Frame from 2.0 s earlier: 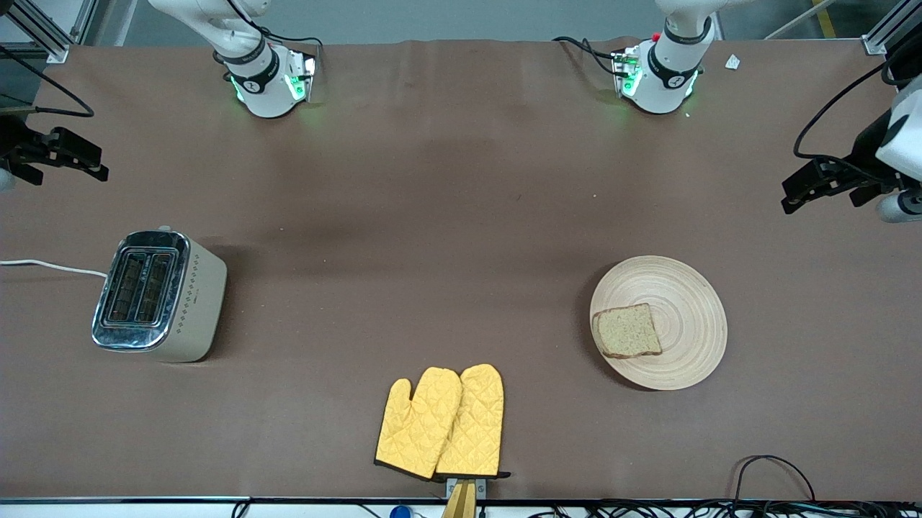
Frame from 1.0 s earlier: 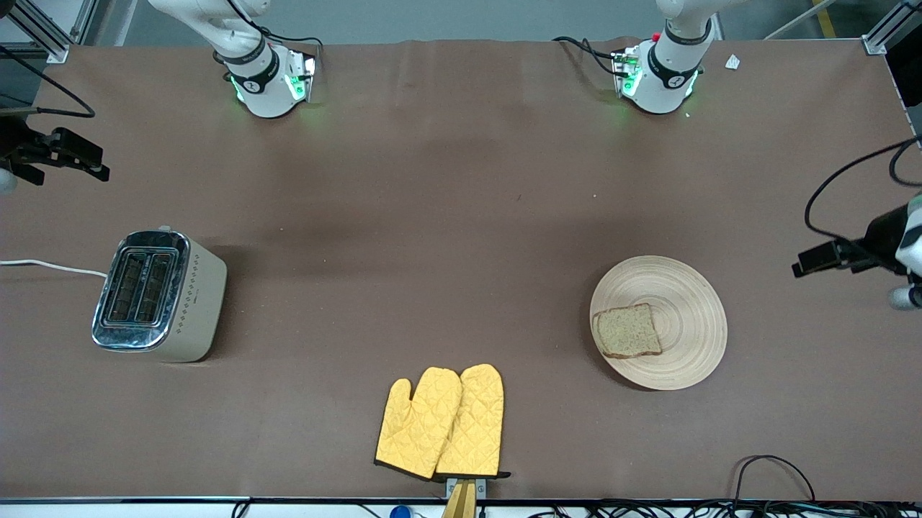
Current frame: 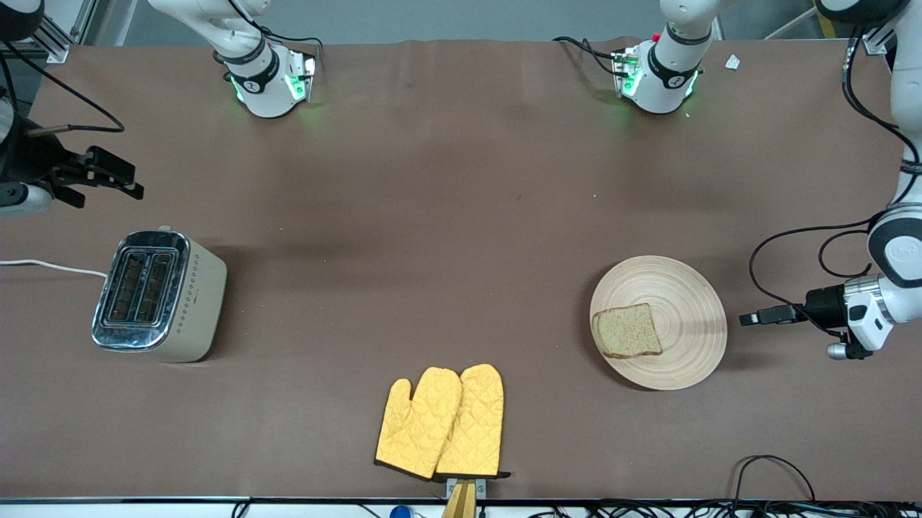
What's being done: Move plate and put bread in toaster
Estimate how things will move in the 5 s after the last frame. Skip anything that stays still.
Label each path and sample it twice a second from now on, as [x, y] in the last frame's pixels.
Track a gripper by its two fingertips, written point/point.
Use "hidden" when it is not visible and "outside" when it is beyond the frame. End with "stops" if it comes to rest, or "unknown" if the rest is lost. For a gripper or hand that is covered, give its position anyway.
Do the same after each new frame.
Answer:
round wooden plate: [658, 322] [658, 322] [658, 322] [657, 322] [632, 318] [557, 304] [474, 294] [424, 289] [411, 288] stops
slice of bread: [627, 331] [627, 331] [627, 331] [625, 331] [598, 325] [521, 308] [442, 298] [394, 295] [380, 294] stops
robot's left gripper: [742, 322]/[761, 320] [722, 325]/[731, 327] [711, 324]/[717, 327] [706, 323]/[708, 324] [698, 322]/[699, 324] [626, 316]/[626, 318] [519, 308]/[520, 309] [470, 296]/[471, 297] [457, 297]/[465, 299] [502, 343]/[518, 339] [535, 366]/[558, 350]
robot's right gripper: [87, 202]/[140, 194] [159, 250]/[208, 241] [233, 272]/[274, 263] [271, 276]/[310, 269] [303, 290]/[340, 284] [300, 285]/[335, 280] [295, 299]/[330, 297] [301, 291]/[336, 293] [332, 276]/[367, 277] [339, 273]/[364, 274] [334, 281]/[357, 282]

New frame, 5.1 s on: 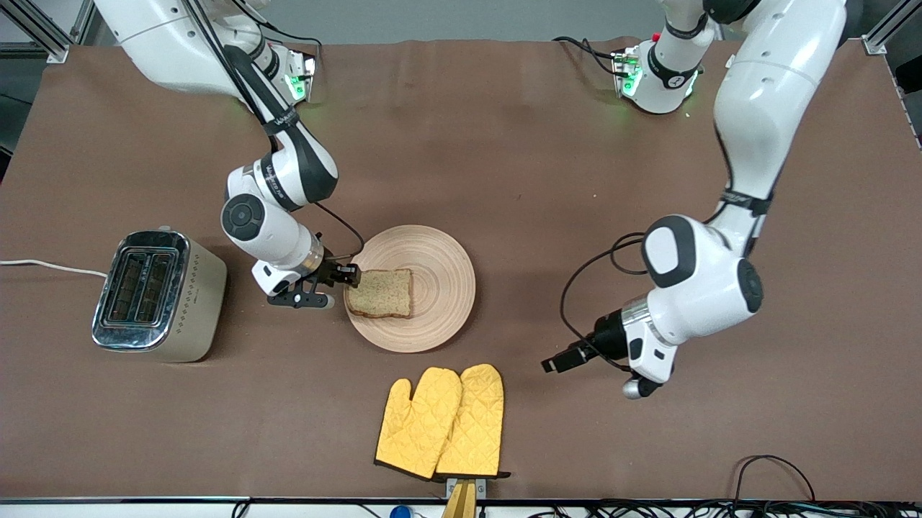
slice of bread: [380, 294] [380, 294] [380, 294] [372, 293] [334, 287] [257, 277] [185, 279] [137, 282] [126, 284] [125, 289] [132, 292]
robot's left gripper: [543, 366]/[568, 350] [649, 342]/[690, 328] [745, 282]/[798, 270] [788, 238]/[849, 230] [817, 222]/[880, 216] [809, 205]/[871, 199] [800, 192]/[862, 185] [799, 190]/[861, 184] [793, 191]/[854, 186] stops
robot's right gripper: [335, 282]/[358, 283] [345, 285]/[365, 286] [348, 287]/[359, 287] [352, 287]/[353, 287] [310, 277]/[312, 278] [224, 259]/[226, 259] [120, 257]/[122, 257] [95, 263]/[97, 263] [84, 265]/[86, 265] [82, 269]/[85, 270] [89, 278]/[92, 278]

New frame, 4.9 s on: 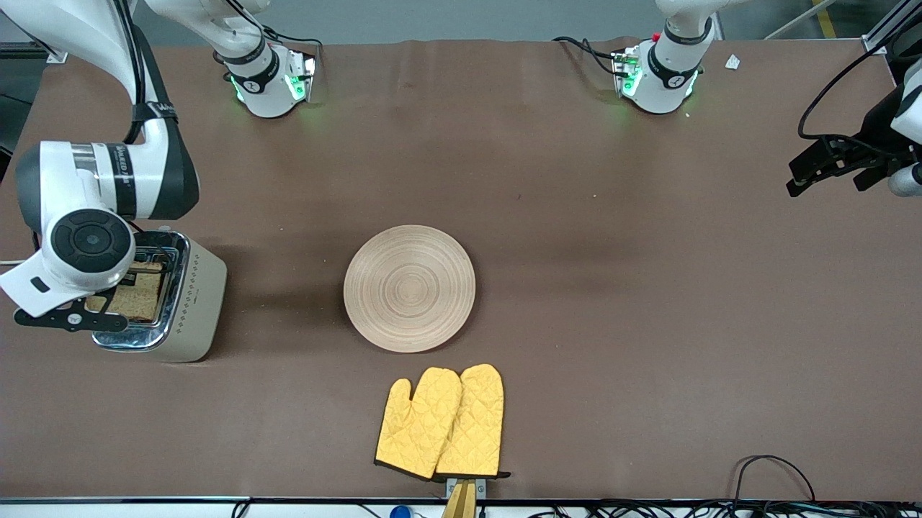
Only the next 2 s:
slice of bread: [128, 292] [142, 293] [149, 294] stops
robot's right gripper: [86, 276]/[89, 276] [93, 282]/[108, 283] [80, 272]/[139, 283] [62, 228]/[117, 243] [35, 194]/[91, 199]

